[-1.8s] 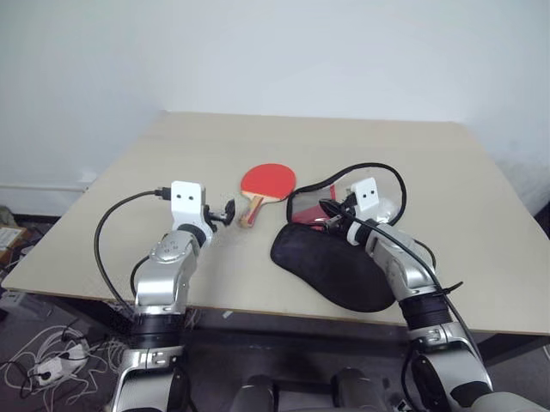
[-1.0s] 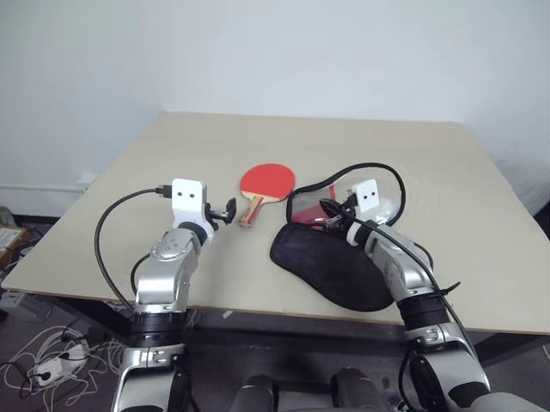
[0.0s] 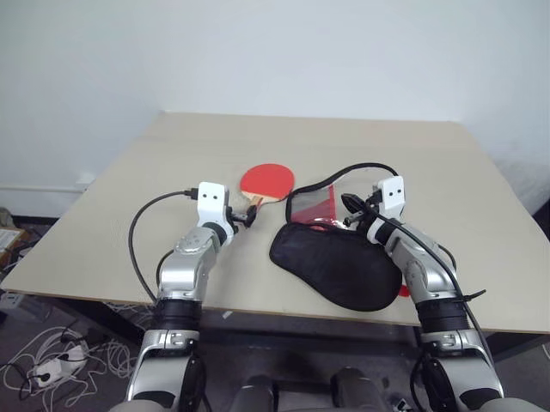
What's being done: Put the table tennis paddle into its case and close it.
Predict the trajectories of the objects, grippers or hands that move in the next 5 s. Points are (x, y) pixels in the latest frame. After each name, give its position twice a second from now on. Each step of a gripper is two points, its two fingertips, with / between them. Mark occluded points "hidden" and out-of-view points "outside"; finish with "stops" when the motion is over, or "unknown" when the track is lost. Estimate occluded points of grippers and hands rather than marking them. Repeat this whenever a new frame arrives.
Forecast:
red table tennis paddle: (266, 189) (266, 189) (266, 189) (266, 189) (267, 189) (266, 189) (257, 192) (248, 202) (246, 210) stops
left gripper: (254, 206)/(225, 201) (260, 209)/(231, 203) (265, 212)/(236, 206) (269, 214)/(241, 208) (266, 213)/(245, 209) (260, 211)/(248, 208) (250, 212)/(238, 209) (242, 223)/(230, 220) (244, 235)/(225, 231) (251, 233)/(224, 227) (248, 229)/(229, 225)

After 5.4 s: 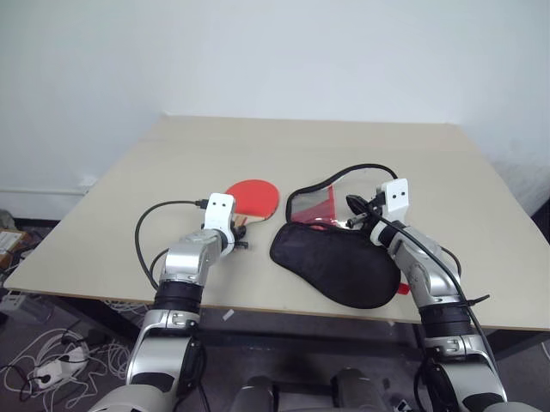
red table tennis paddle: (249, 206) (250, 204) (253, 194) (276, 177) (319, 199) (338, 230) (344, 252) (340, 262) (342, 261) (343, 259) (347, 261)
left gripper: (245, 227)/(233, 224) (246, 225)/(234, 223) (249, 219)/(237, 216) (261, 207)/(249, 200) (286, 225)/(278, 213) (294, 243)/(289, 229) (297, 255)/(294, 241) (296, 259)/(295, 246) (298, 257)/(297, 244) (301, 255)/(300, 242) (305, 256)/(304, 243)
right gripper: (346, 197)/(352, 196) (346, 197)/(351, 196) (345, 197)/(351, 196) (367, 186)/(372, 185) (411, 176)/(416, 174) (427, 182)/(432, 180) (437, 192)/(442, 190) (449, 199)/(454, 197) (447, 205)/(452, 203) (445, 210)/(450, 209) (445, 213)/(450, 211)

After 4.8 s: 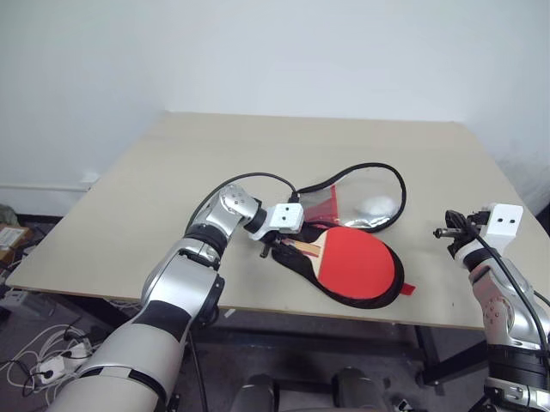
left gripper: (302, 255)/(302, 242) (306, 257)/(305, 244) (306, 257)/(305, 244) (306, 259)/(305, 245) (305, 261)/(306, 243) (303, 265)/(308, 235) (308, 239)/(309, 215) (300, 204)/(282, 187) (290, 197)/(267, 185) (294, 201)/(273, 186) (274, 221)/(259, 204)
right gripper: (445, 212)/(450, 210) (444, 213)/(449, 211) (438, 220)/(441, 218) (424, 234)/(427, 231) (417, 241)/(420, 238) (416, 244)/(418, 240) (410, 245)/(412, 242) (405, 233)/(407, 230) (396, 225)/(402, 221) (394, 218)/(407, 213) (396, 220)/(411, 215)

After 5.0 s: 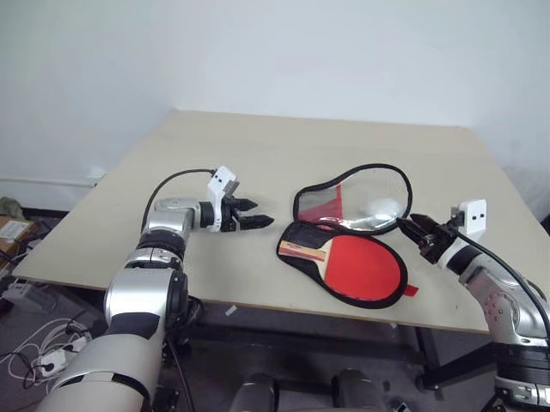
black paddle case with clear lid: (349, 236) (348, 236) (343, 234) (338, 233) (338, 232) (338, 231) (339, 231) (338, 233) (336, 239) (335, 248) (336, 256)
white and blue plush zipper charm: (382, 212) (381, 212) (376, 211) (371, 210) stops
left gripper: (274, 221)/(259, 204) (294, 212)/(277, 193) (307, 204)/(289, 185) (308, 207)/(291, 187) (308, 208)/(292, 188) (308, 209)/(291, 189) (306, 195)/(291, 176) (301, 184)/(286, 167) (301, 184)/(286, 167) (303, 184)/(288, 168) (306, 186)/(292, 170)
right gripper: (396, 220)/(411, 215) (393, 202)/(413, 200) (395, 192)/(416, 193) (395, 187)/(413, 189) (395, 191)/(406, 190) (395, 195)/(400, 191) (400, 201)/(404, 197) (398, 207)/(401, 203) (391, 232)/(394, 227) (387, 254)/(390, 247) (395, 268)/(402, 250)

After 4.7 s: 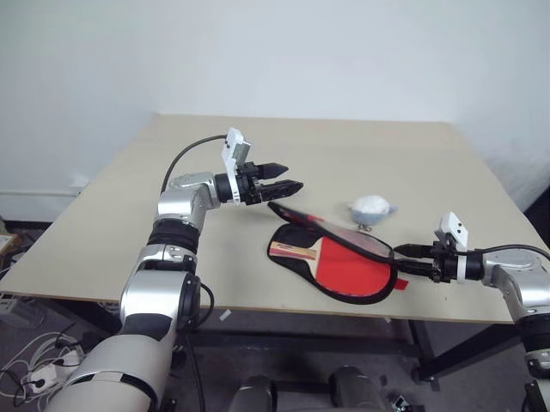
left gripper: (304, 185)/(289, 168) (308, 187)/(294, 170) (305, 200)/(293, 181) (292, 229)/(283, 203) (289, 242)/(280, 216) (309, 243)/(302, 218) (328, 247)/(324, 229) (336, 256)/(335, 245) (338, 262)/(337, 251) stops
right gripper: (390, 264)/(393, 249) (399, 270)/(408, 250) (400, 260)/(416, 238) (390, 223)/(413, 208) (381, 215)/(406, 206) (378, 211)/(403, 204) (376, 210)/(403, 204) (378, 209)/(405, 202) (377, 203)/(404, 193) (368, 203)/(393, 190) (360, 211)/(383, 198)

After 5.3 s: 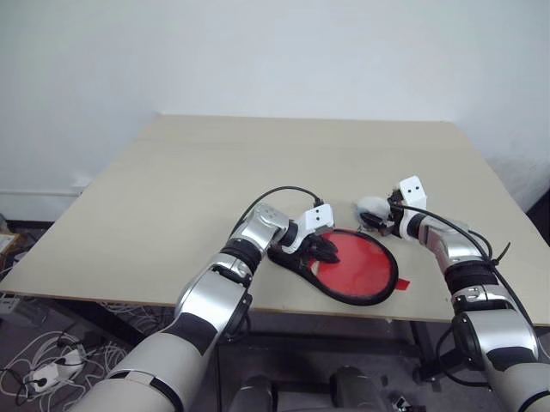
red table tennis paddle: (340, 264) (340, 264) (340, 264) (340, 264) (340, 264) (343, 264) (344, 264) (347, 264) (348, 264) stops
black paddle case with clear lid: (338, 262) (338, 262) (338, 262) (338, 262) (338, 262) (341, 262) (343, 262) (345, 263) (347, 263) stops
white and blue plush zipper charm: (373, 211) (371, 211) (372, 210) (379, 214) (390, 218) (406, 222) (418, 229) (427, 241) (434, 251) (439, 263) (442, 268)
left gripper: (339, 261)/(338, 251) (339, 260)/(338, 251) (341, 260)/(339, 251) (343, 260)/(340, 250) (344, 259)/(341, 250) (345, 259)/(342, 250) (347, 260)/(344, 251) (348, 260)/(346, 251) stops
right gripper: (360, 215)/(382, 201) (358, 215)/(380, 202) (366, 213)/(378, 203) (376, 216)/(385, 207) (387, 221)/(395, 212) (404, 224)/(411, 216) (416, 232)/(423, 224) (426, 245)/(432, 238) (434, 256)/(439, 248) (439, 268)/(443, 259) (443, 274)/(447, 264)

